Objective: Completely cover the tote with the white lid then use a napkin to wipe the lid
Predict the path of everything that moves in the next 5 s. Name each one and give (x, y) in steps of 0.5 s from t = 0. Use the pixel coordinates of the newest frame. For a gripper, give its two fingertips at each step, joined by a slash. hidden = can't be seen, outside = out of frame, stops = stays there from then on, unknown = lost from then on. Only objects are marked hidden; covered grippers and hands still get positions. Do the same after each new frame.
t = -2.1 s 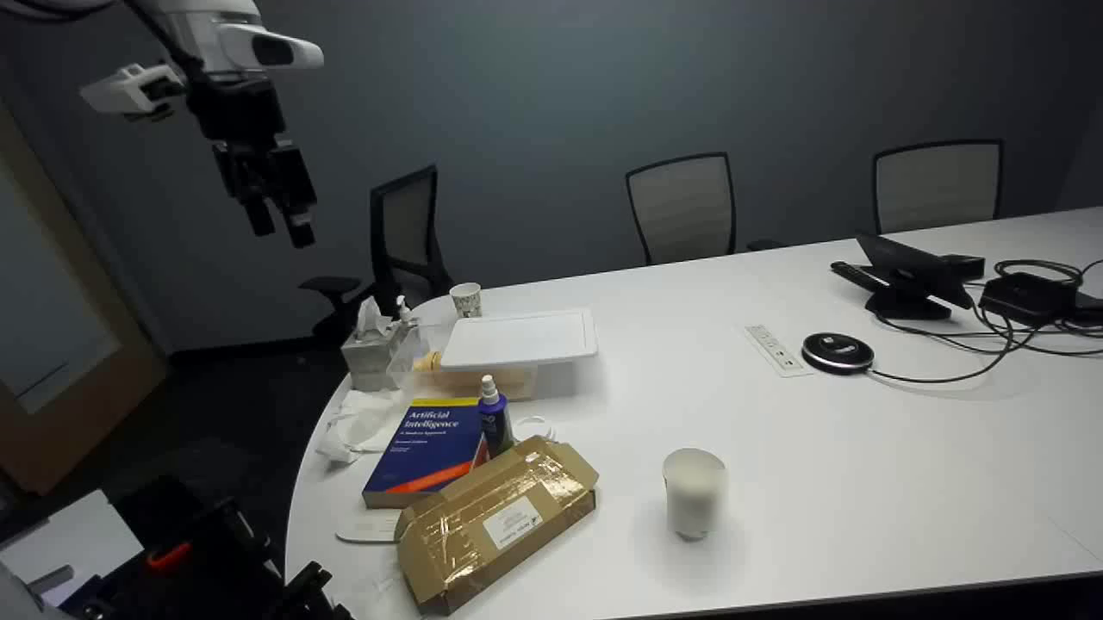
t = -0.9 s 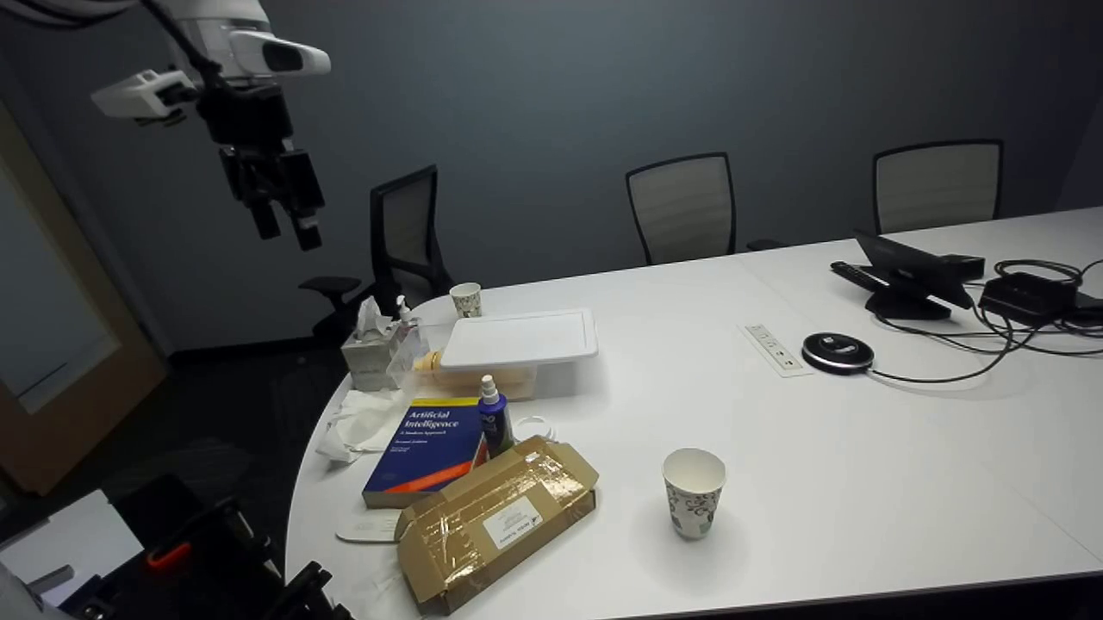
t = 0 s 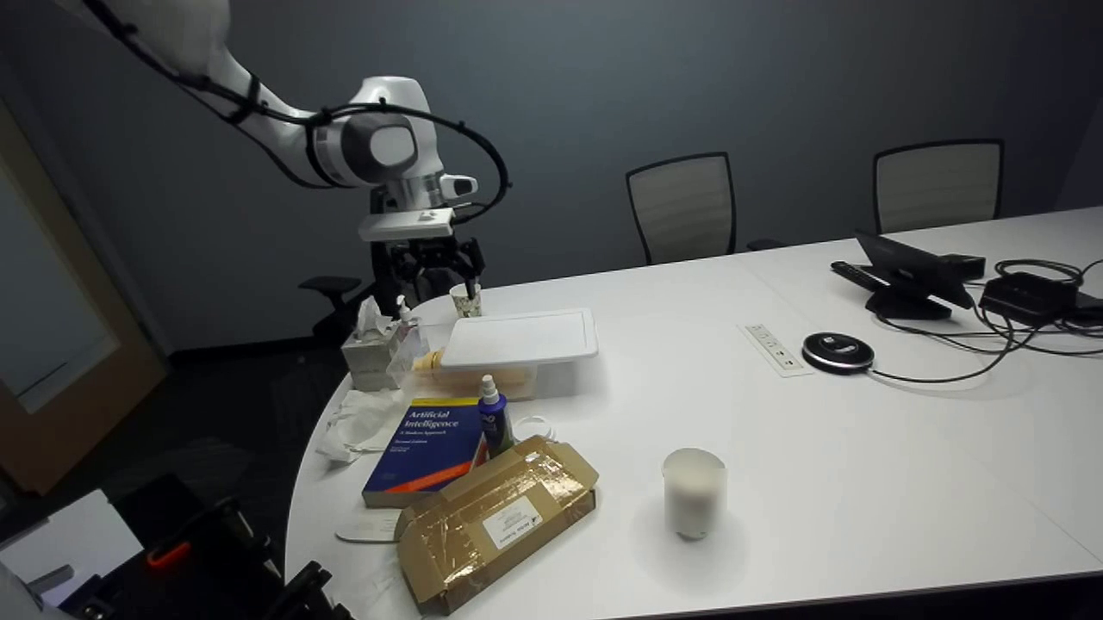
white plastic lid: (519, 338) (519, 338) (519, 338) (511, 339) (502, 341) (488, 342) (474, 343) (467, 344) stops
gripper: (473, 297)/(427, 300) (488, 327)/(448, 330) (483, 331)/(444, 331) (464, 345)/(425, 341) (449, 347)/(410, 339) (433, 348)/(395, 338) (419, 352)/(381, 340) (409, 350)/(372, 338) (405, 349)/(368, 337) (408, 344)/(370, 332) (415, 320)/(377, 310)

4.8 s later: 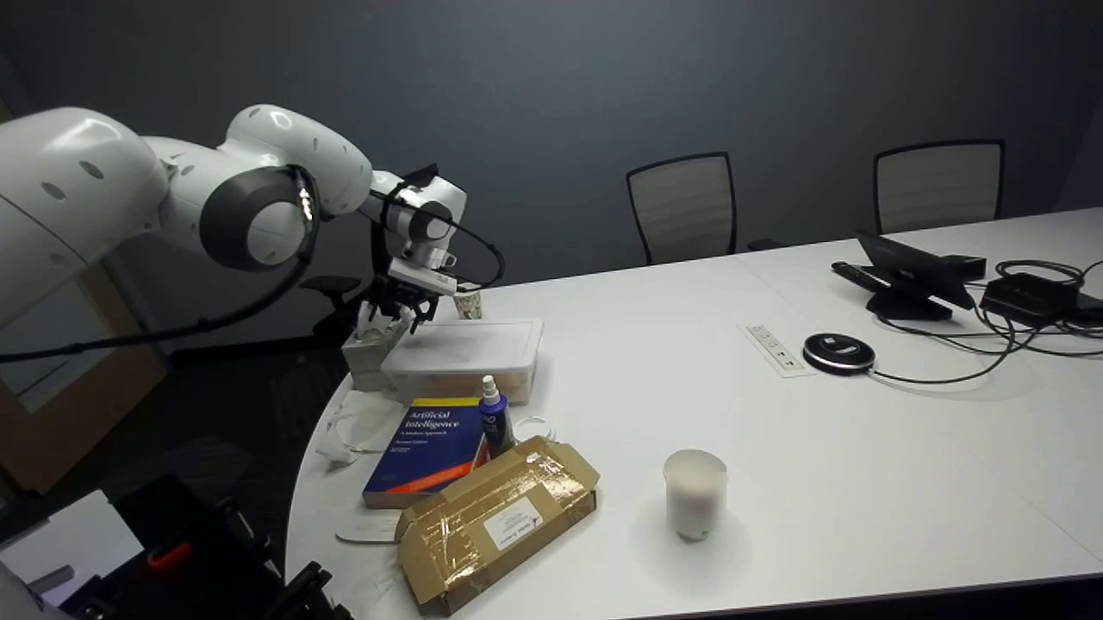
white paper napkin: (370, 319) (370, 319) (370, 319) (370, 319) (370, 319) (370, 319) (370, 320) (372, 315) (374, 309) (377, 297) (394, 275)
gripper: (412, 331)/(374, 320) (413, 306)/(373, 299) (391, 307)/(351, 307) (384, 307)/(344, 310) (386, 317)/(346, 319) (386, 317)/(355, 320) (379, 319)/(370, 320) (377, 316)/(377, 316) (379, 292)/(379, 292) (375, 259)/(375, 259) (391, 232)/(390, 232)

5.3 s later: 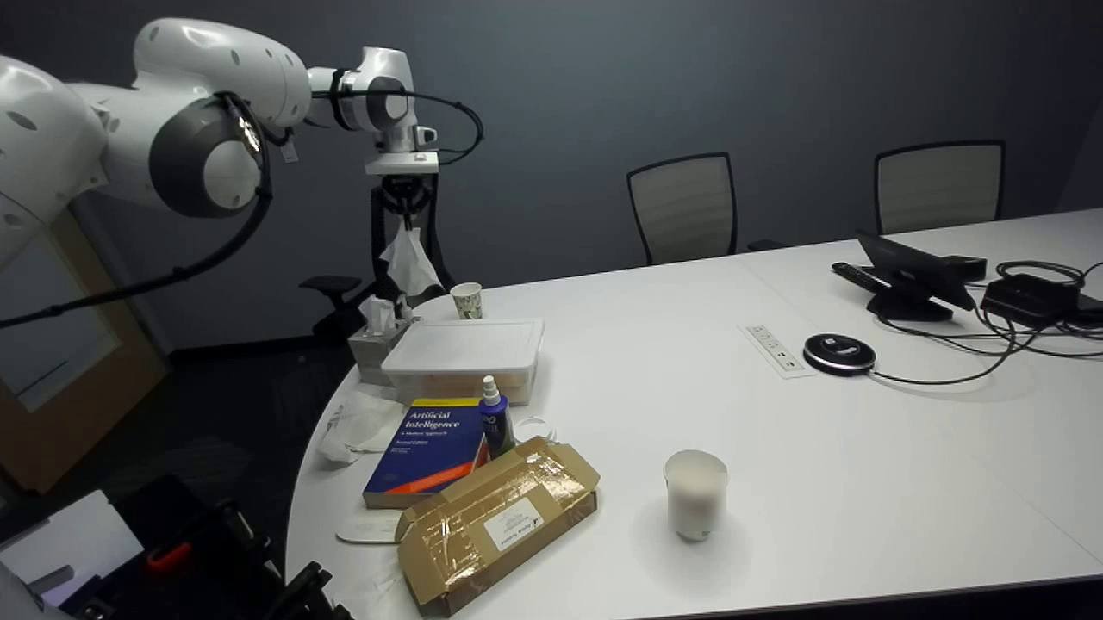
white paper napkin: (408, 260) (407, 290) (406, 319) (408, 339) (418, 338) (428, 338) (436, 336) (443, 334) stops
gripper: (412, 228)/(411, 228) (414, 283)/(414, 283) (382, 336)/(381, 336) (381, 361)/(380, 361) (394, 352)/(393, 352) (398, 343)/(398, 343) (402, 338)/(402, 338) (412, 330)/(411, 330) (421, 330)/(420, 330) (423, 335)/(423, 335) (413, 346)/(413, 346)

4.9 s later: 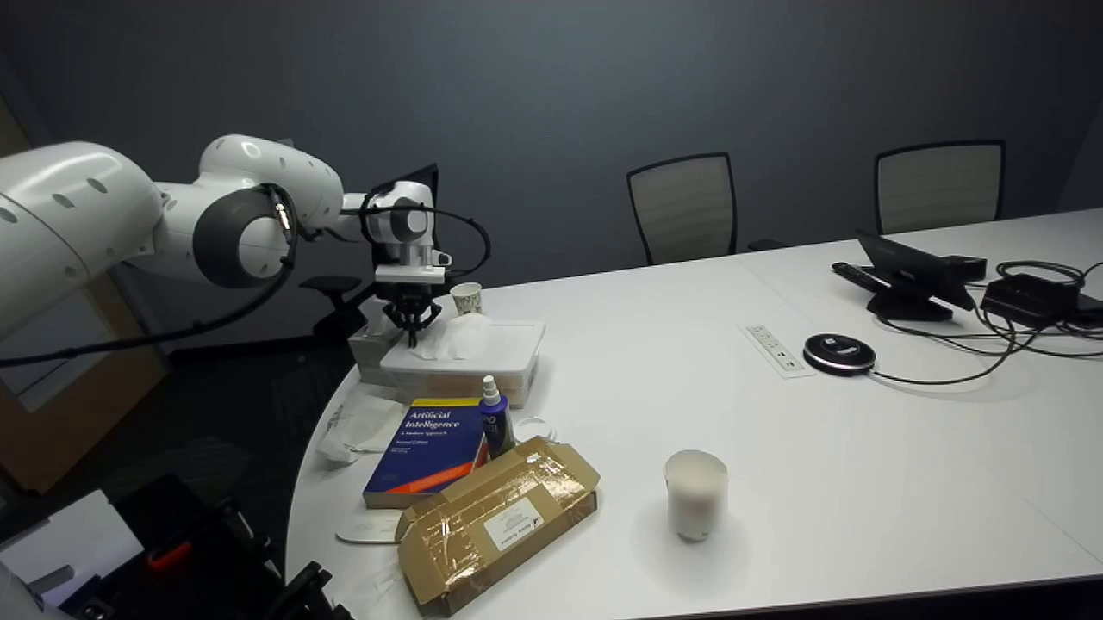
white paper napkin: (450, 338) (447, 338) (444, 336) (443, 323) (428, 311) (377, 301) (322, 320) (287, 389) (312, 415) (330, 430) (340, 446)
gripper: (415, 345)/(414, 345) (407, 344)/(407, 344) (415, 336)/(414, 336) (430, 327)/(429, 327) (410, 269)/(409, 269) (351, 239)/(350, 239) (295, 280)/(294, 280) (269, 353)/(269, 352) (309, 382)/(308, 382) (344, 380)/(339, 379) (367, 365)/(339, 364)

